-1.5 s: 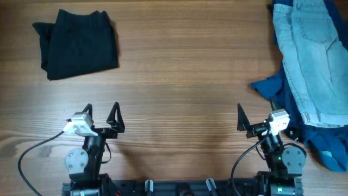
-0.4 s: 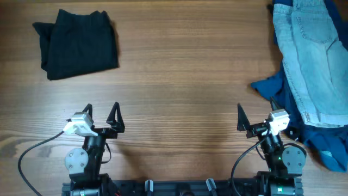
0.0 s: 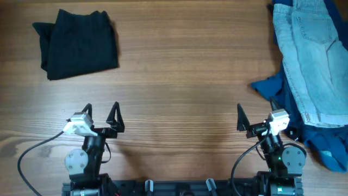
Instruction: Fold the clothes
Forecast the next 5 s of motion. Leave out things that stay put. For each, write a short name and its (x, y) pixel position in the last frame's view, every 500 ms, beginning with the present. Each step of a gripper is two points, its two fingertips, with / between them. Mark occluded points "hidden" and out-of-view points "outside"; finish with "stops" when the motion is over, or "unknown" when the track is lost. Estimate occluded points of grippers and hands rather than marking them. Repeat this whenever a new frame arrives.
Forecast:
light blue denim shorts: (315, 63) (315, 63) (315, 63) (315, 63) (315, 63) (299, 59) (265, 60) (242, 76) (205, 73) (184, 65) (182, 63)
robot's left gripper: (90, 104)/(116, 103) (98, 91)/(123, 90) (128, 40)/(154, 35) (139, 36)/(165, 33) (151, 43)/(175, 41) (155, 30)/(174, 29) (125, 20)/(155, 24) (154, 29)/(172, 50) (154, 20)/(155, 21) (133, 4)/(134, 4) (132, 3)/(133, 3)
robot's right gripper: (239, 105)/(268, 97) (237, 83)/(263, 70) (239, 18)/(263, 10) (277, 13)/(302, 17) (292, 32)/(311, 37) (307, 22)/(307, 22) (221, 13)/(222, 13) (199, 34)/(199, 34) (204, 42)/(217, 33) (174, 92)/(184, 83) (166, 97)/(176, 90)

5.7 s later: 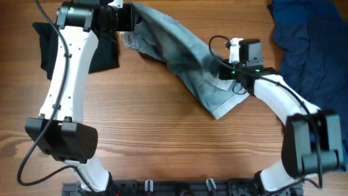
light blue denim shorts: (184, 58) (184, 60) (185, 62) (185, 62) (185, 62) (182, 51) (190, 66) (192, 76) (179, 56) (177, 51) (177, 50)
robot's left gripper: (130, 18)/(131, 18) (141, 28)/(142, 28) (141, 26)/(142, 26) (141, 26)/(142, 26) (141, 26)/(142, 26) (117, 12)/(118, 12) (132, 33)/(133, 34) (116, 35)/(118, 35) (123, 21)/(124, 21) (114, 21)/(140, 15) (104, 58)/(134, 53)
robot's right gripper: (221, 66)/(222, 66) (205, 63)/(225, 66) (195, 85)/(214, 97) (202, 76)/(211, 86) (214, 67)/(214, 67) (249, 39)/(249, 39) (280, 49)/(280, 49) (305, 51)/(306, 51) (255, 21)/(255, 21) (244, 15)/(266, 25) (225, 46)/(250, 53)

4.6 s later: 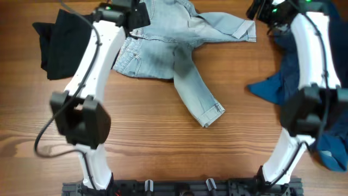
light blue denim shorts: (177, 50) (177, 50) (177, 50) (177, 50) (177, 50) (182, 47) (186, 45) (187, 45) (187, 45) (181, 53) (177, 59)
robot's left gripper: (111, 22)/(138, 16) (103, 61)/(133, 56) (87, 58)/(120, 47) (100, 68)/(129, 59) (99, 68)/(129, 59) (100, 68)/(129, 59) (100, 66)/(129, 57) (116, 80)/(135, 74) (130, 71)/(138, 69) (123, 46)/(123, 46) (120, 53)/(120, 53)
robot's right gripper: (248, 13)/(271, 24) (221, 51)/(247, 56) (205, 99)/(232, 100) (208, 105)/(220, 113) (211, 104)/(220, 111) (230, 87)/(231, 87) (253, 42)/(274, 55) (232, 73)/(253, 82) (232, 79)/(252, 88) (233, 79)/(251, 86) (226, 88)/(242, 93)

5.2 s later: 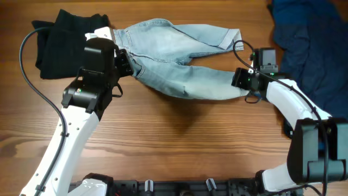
light blue denim shorts: (177, 59) (177, 59) (184, 57) (184, 60) (180, 63) (181, 64) (181, 65) (182, 68) (184, 71) (178, 68) (181, 73)
robot's left gripper: (120, 54)/(120, 54) (120, 54)/(120, 54) (120, 55)/(120, 55) (120, 57)/(120, 57) (121, 59)/(121, 59) (123, 62)/(123, 62) (123, 62)/(123, 62) (123, 62)/(123, 62) (123, 63)/(123, 63) (123, 70)/(123, 70) (123, 71)/(123, 71)
robot's right gripper: (234, 78)/(250, 83) (240, 82)/(244, 83) (258, 55)/(258, 55) (255, 60)/(255, 60) (241, 73)/(264, 84) (228, 98)/(241, 104) (225, 91)/(236, 97) (230, 83)/(230, 83) (251, 112)/(251, 112) (238, 96)/(238, 96) (237, 91)/(253, 100)

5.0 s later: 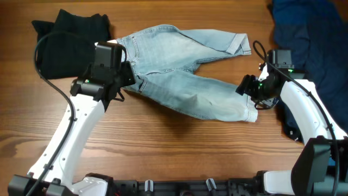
robot's left gripper: (123, 71)/(123, 71) (119, 90)/(130, 88) (123, 51)/(130, 49) (134, 55)/(135, 55) (132, 65)/(134, 65) (131, 68)/(133, 68) stops
robot's right gripper: (237, 91)/(253, 100) (234, 77)/(250, 84) (238, 39)/(238, 39) (222, 31)/(230, 32) (232, 46)/(238, 48) (233, 48)/(236, 49) (232, 18)/(232, 18) (224, 37)/(237, 43) (220, 44)/(233, 50) (226, 44)/(238, 50) (230, 39)/(230, 39)

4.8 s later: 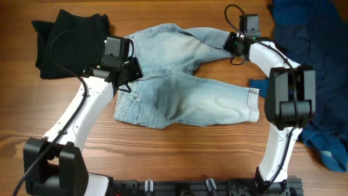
robot's left gripper: (132, 69)/(133, 69) (131, 68)/(133, 68) (128, 68)/(134, 67) (107, 97)/(133, 88) (116, 117)/(132, 109) (118, 116)/(133, 108) (118, 115)/(133, 107) (118, 115)/(133, 107) (119, 128)/(131, 120) (121, 124)/(129, 119) (123, 115)/(123, 115)
robot's right gripper: (230, 45)/(230, 45) outside/(241, 2) (233, 32)/(252, 44) (250, 71)/(274, 90) (235, 118)/(250, 132) (242, 116)/(242, 116) (242, 128)/(242, 128) (230, 87)/(248, 97) (238, 112)/(252, 122) (232, 122)/(241, 127) (241, 125)/(241, 125)

